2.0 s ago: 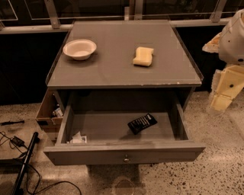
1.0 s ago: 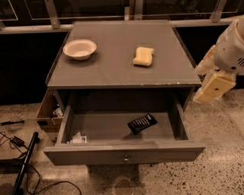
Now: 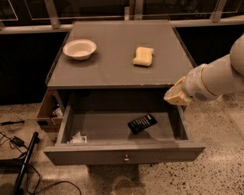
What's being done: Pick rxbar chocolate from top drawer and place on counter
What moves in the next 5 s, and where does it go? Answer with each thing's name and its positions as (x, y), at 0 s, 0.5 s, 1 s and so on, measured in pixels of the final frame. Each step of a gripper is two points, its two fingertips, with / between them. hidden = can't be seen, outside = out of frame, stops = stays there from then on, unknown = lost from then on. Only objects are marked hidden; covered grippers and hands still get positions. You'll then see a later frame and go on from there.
robot gripper: (165, 99)/(165, 97) (162, 107)/(162, 105) (159, 115)/(160, 112) (154, 121)/(155, 119) (149, 125)/(150, 123) (146, 129)/(148, 123) (141, 134)/(148, 117) (138, 139)/(151, 109) (136, 139)/(149, 110) (135, 139)/(149, 110) (135, 139)/(151, 111)

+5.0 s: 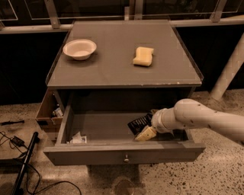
robot gripper: (135, 139)/(151, 111) (136, 139)/(152, 111) (137, 139)/(153, 111) (137, 139)/(153, 111) (137, 138)/(152, 111) (133, 137)/(149, 110) (130, 136)/(146, 109) (128, 137)/(146, 111) stops

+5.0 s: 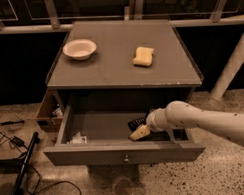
black rxbar chocolate bar: (142, 124) (142, 124) (142, 124) (142, 123) (142, 123) (143, 123) (145, 121) (147, 116) (148, 113) (147, 111) (146, 105)
robot gripper: (130, 138)/(146, 112) (131, 138)/(146, 112) (131, 137)/(146, 113) (133, 133)/(144, 115) (134, 132)/(144, 115) (136, 131)/(144, 115) (139, 130)/(146, 112) (144, 126)/(147, 106) (145, 125)/(146, 103) (145, 123)/(146, 101) (144, 117)/(145, 95)

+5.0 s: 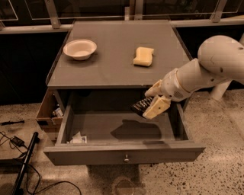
black rxbar chocolate bar: (146, 105) (142, 94) (136, 86) (129, 81) (122, 75) (119, 73) (116, 73) (115, 74) (115, 74) (115, 69) (117, 64)
robot gripper: (144, 117)/(145, 95) (140, 106)/(141, 83) (134, 98)/(135, 75) (128, 91)/(129, 70) (121, 85)/(122, 65) (117, 82)/(118, 64) (115, 82)/(116, 64) (114, 82)/(115, 65) (114, 83)/(114, 66) (113, 78)/(115, 61) (114, 70)/(115, 59)

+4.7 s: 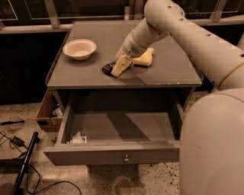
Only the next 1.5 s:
black rxbar chocolate bar: (116, 67) (117, 62) stops
robot gripper: (113, 75)/(115, 58) (115, 68)/(115, 59) (115, 70)/(117, 55) (115, 76)/(120, 48)

